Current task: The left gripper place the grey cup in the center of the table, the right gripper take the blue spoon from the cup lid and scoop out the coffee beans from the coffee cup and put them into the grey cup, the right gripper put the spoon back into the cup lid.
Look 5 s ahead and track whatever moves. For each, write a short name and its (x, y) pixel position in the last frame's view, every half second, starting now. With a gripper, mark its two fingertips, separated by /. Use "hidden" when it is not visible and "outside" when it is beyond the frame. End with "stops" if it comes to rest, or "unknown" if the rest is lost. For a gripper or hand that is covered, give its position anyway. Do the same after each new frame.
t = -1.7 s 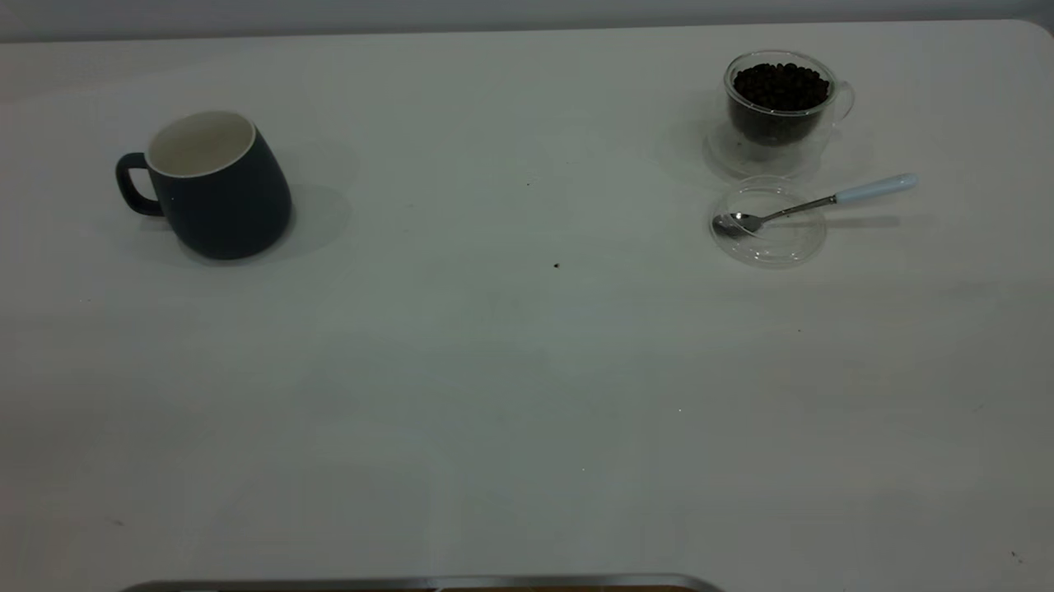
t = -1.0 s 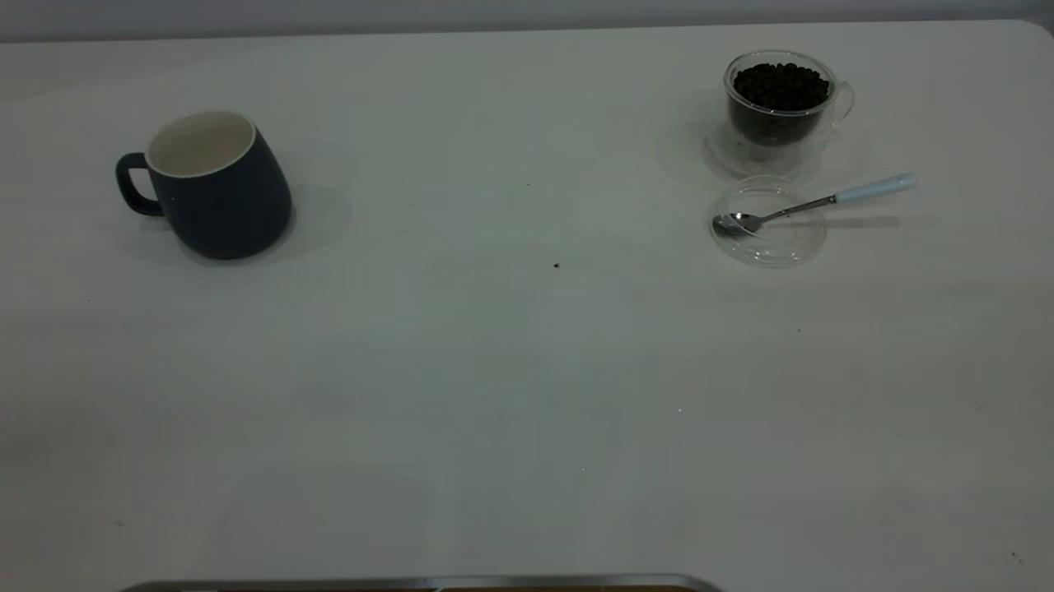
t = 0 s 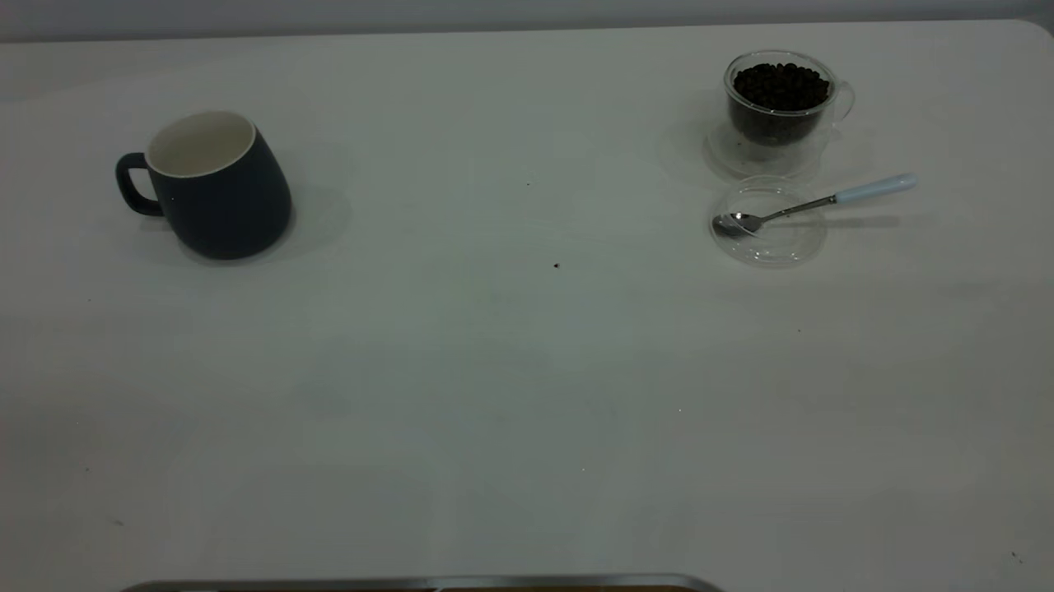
dark grey mug: (214, 186) (214, 186) (214, 186) (214, 186) (214, 186) (214, 186) (214, 186) (241, 185) (347, 181) (455, 176) (497, 174)
robot's left gripper: outside outside outside outside outside (35, 81)/(29, 136) (103, 120)/(89, 174) (173, 146)/(157, 195) (288, 140)/(278, 185) (422, 149)/(417, 186) (443, 139)/(439, 175)

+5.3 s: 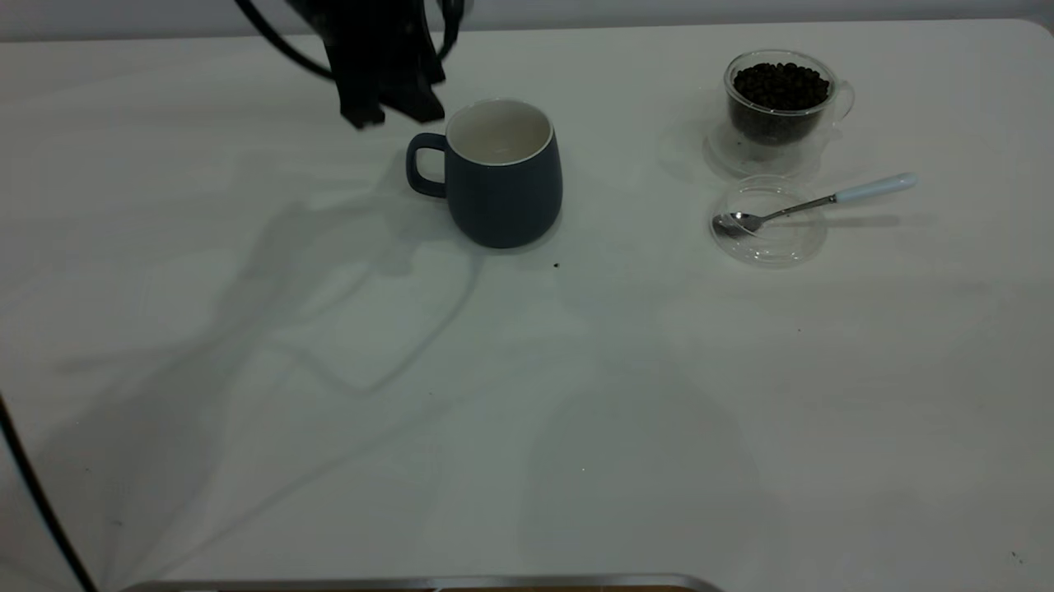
robot's left gripper: (442, 81)/(440, 119) outside outside outside outside outside outside outside outside stops

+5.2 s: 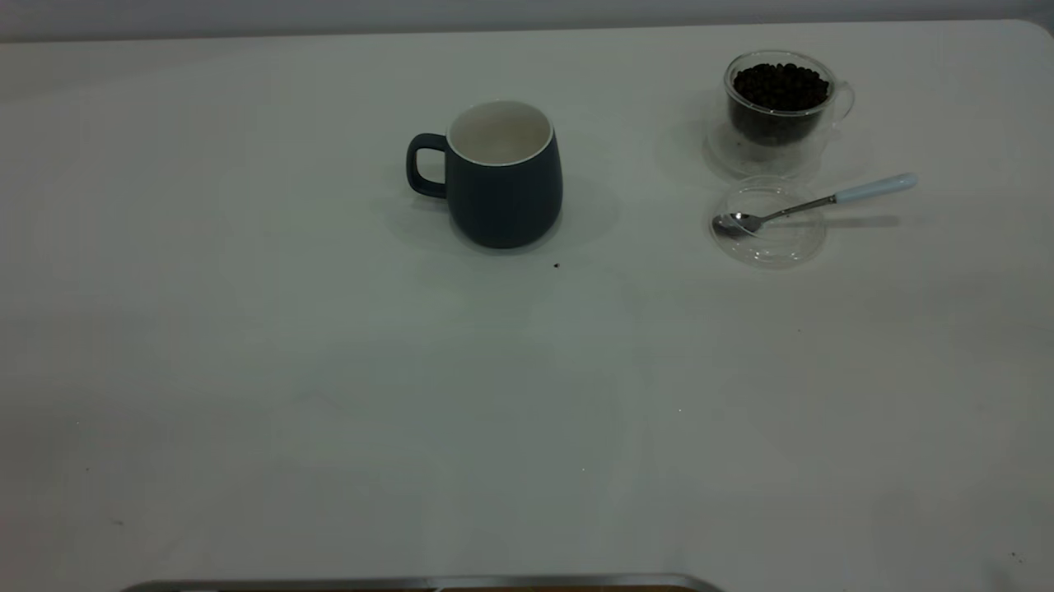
blue-handled spoon: (814, 204) (814, 204) (814, 204) (814, 204) (814, 204) (814, 204) (814, 204) (814, 199) (815, 185) (825, 147) (844, 76)
robot's right gripper: outside outside (1029, 77)/outside (991, 87)/(1028, 115) (930, 147)/(955, 181) (909, 164)/(928, 201) (867, 164)/(883, 201) (857, 178)/(871, 209) (862, 191)/(864, 197) (886, 135)/(888, 141) (916, 55)/(918, 61)

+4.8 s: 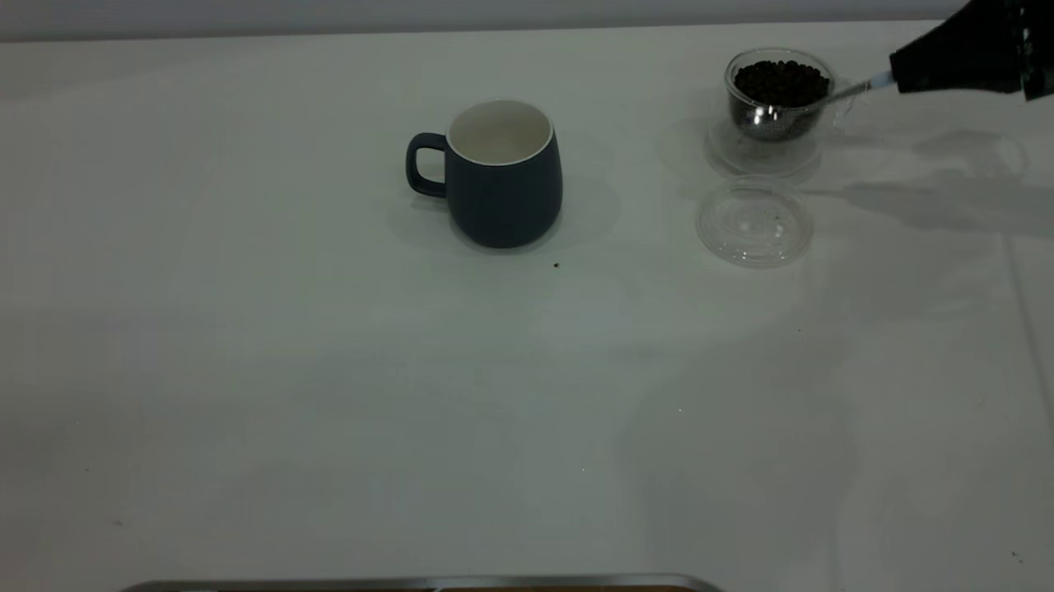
blue-handled spoon: (843, 94) (844, 37) (827, 6) (824, 10) (867, 35) (863, 55) (862, 59) (861, 64) (866, 63) (893, 40) (891, 24)
robot's right gripper: (908, 81)/(910, 88) (915, 23)/(917, 30) (915, 1)/(917, 9) outside (931, 10)/(936, 18) (903, 50)/(908, 57) (901, 52)/(906, 60) (918, 44)/(922, 53) (925, 54)/(927, 63) (955, 35)/(957, 45) (963, 1)/(964, 11)

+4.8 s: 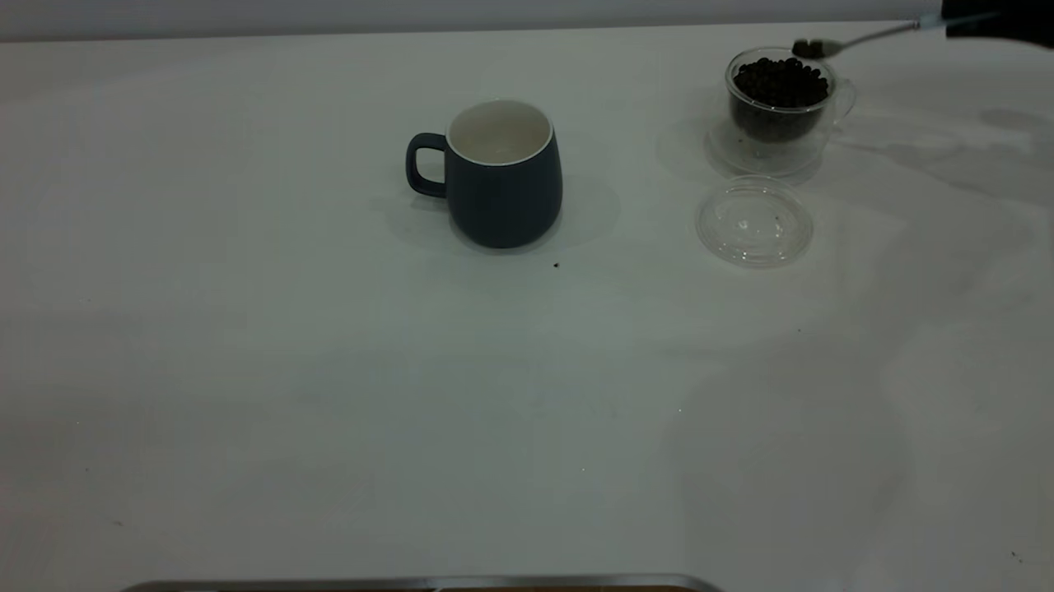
blue-handled spoon: (894, 30) (884, 11) (822, 11) (754, 13) (672, 27) (591, 44) hidden hidden hidden (745, 13) (835, 166)
robot's right gripper: (959, 21)/(960, 31) outside/(958, 10) outside/(912, 9) outside/(821, 7) (731, 10)/(735, 20) (652, 19)/(656, 29) (642, 29)/(646, 35) outside outside outside (899, 147)/(903, 150)

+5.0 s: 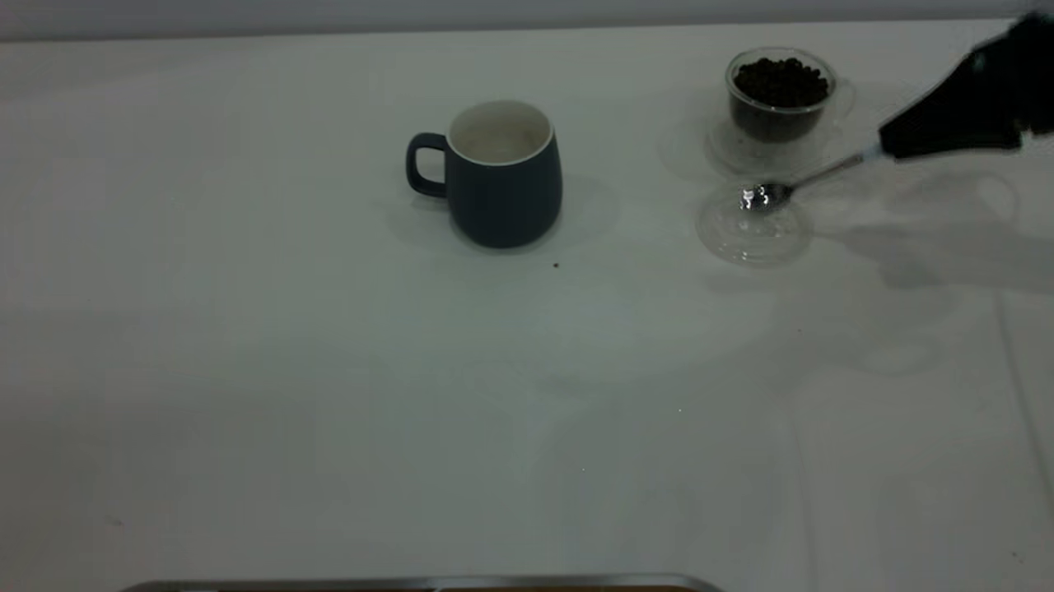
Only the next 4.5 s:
blue-handled spoon: (835, 166) (821, 179) (819, 179) (815, 225) (814, 254) (814, 284) stops
robot's right gripper: (899, 147)/(903, 150) (873, 176)/(878, 180) (872, 175)/(877, 179) (851, 171)/(867, 183) (851, 156)/(878, 174) outside outside outside outside outside

